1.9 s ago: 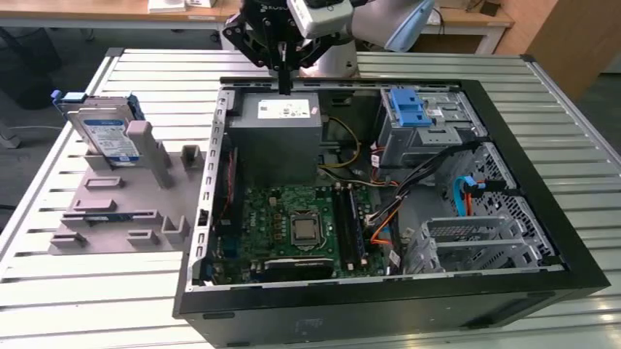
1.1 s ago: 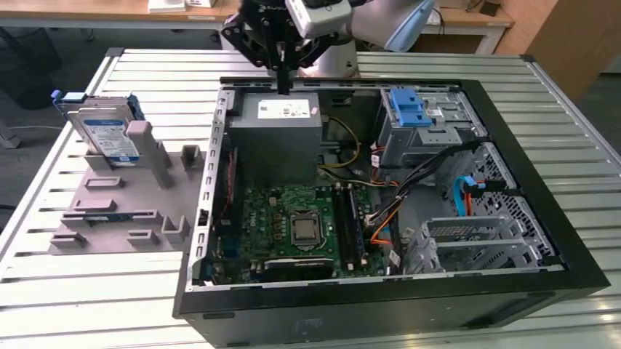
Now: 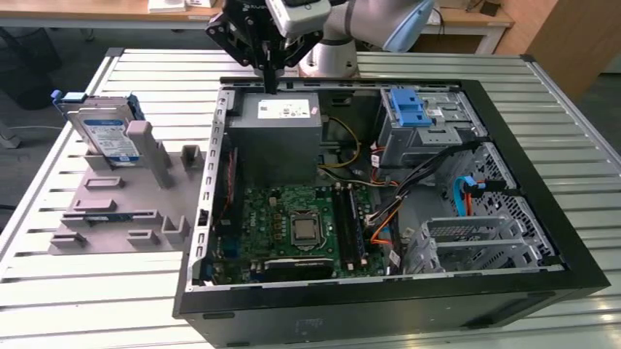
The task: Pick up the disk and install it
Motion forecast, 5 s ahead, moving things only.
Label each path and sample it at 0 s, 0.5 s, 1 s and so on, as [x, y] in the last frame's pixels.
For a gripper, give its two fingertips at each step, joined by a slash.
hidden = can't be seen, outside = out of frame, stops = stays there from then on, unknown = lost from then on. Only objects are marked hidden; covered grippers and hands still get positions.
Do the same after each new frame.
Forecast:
gripper: [275, 91]/[274, 91] [270, 91]/[270, 91] [268, 90]/[268, 90] [268, 90]/[267, 90] [267, 90]/[266, 90] [263, 90]/[263, 90] [259, 90]/[259, 90] [259, 90]/[259, 90] [258, 90]/[258, 90] [254, 90]/[254, 90] [249, 89]/[248, 89]

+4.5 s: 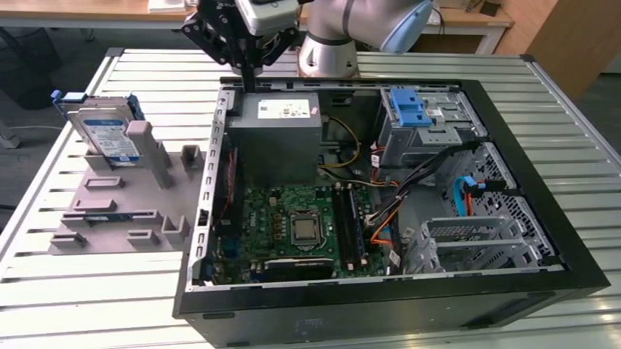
gripper: [254, 90]/[254, 90] [249, 89]/[248, 89] [243, 89]/[243, 89] [238, 89]/[238, 89] [234, 89]/[234, 88] [231, 88]/[230, 88] [227, 88]/[227, 88] [224, 88]/[223, 88] [220, 87]/[219, 87] [216, 87]/[215, 87] [212, 86]/[212, 86]

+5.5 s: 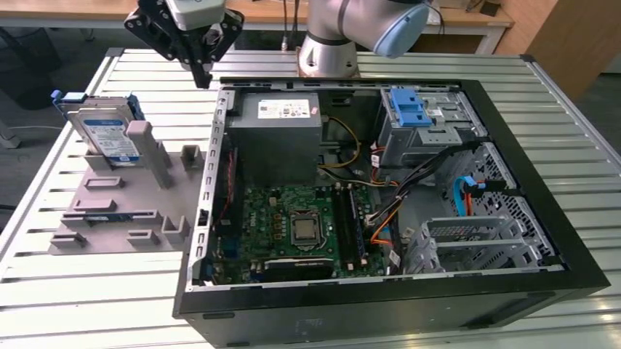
gripper: [208, 86]/[207, 86] [202, 85]/[202, 85] [197, 85]/[197, 85] [192, 84]/[192, 84] [191, 84]/[191, 84] [191, 84]/[190, 84] [186, 85]/[186, 85] [179, 85]/[179, 84] [172, 83]/[171, 83] stops

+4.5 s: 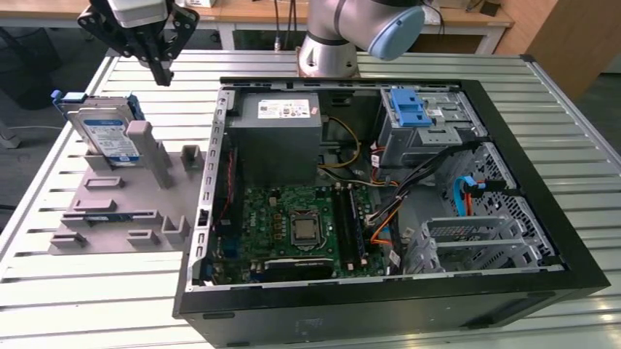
gripper: [169, 83]/[169, 83] [168, 83]/[168, 83] [167, 83]/[166, 83] [164, 83]/[164, 83] [162, 83]/[162, 83] [160, 83]/[159, 83] [158, 83]/[157, 83] [155, 83]/[155, 83] [153, 83]/[153, 83] stops

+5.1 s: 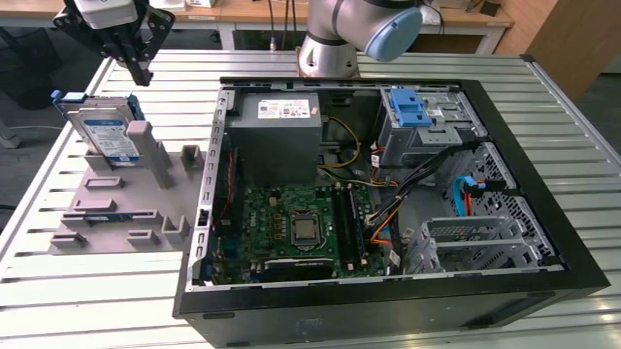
gripper: [148, 83]/[148, 83] [146, 83]/[146, 83] [144, 83]/[144, 83] [142, 83]/[142, 83] [141, 83]/[141, 83] [141, 83]/[141, 83] [136, 83]/[135, 83] [130, 83]/[130, 83] [125, 83]/[125, 83] [120, 83]/[119, 83] [114, 83]/[114, 83]

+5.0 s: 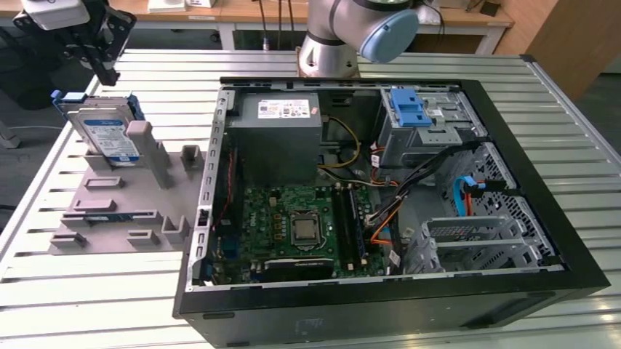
gripper: [114, 83]/[114, 83] [108, 82]/[108, 82] [106, 82]/[105, 82] [106, 83]/[105, 83] [104, 83]/[103, 83] [98, 83]/[98, 83] [92, 82]/[92, 82] [83, 82]/[83, 82] [77, 81]/[76, 81] stops

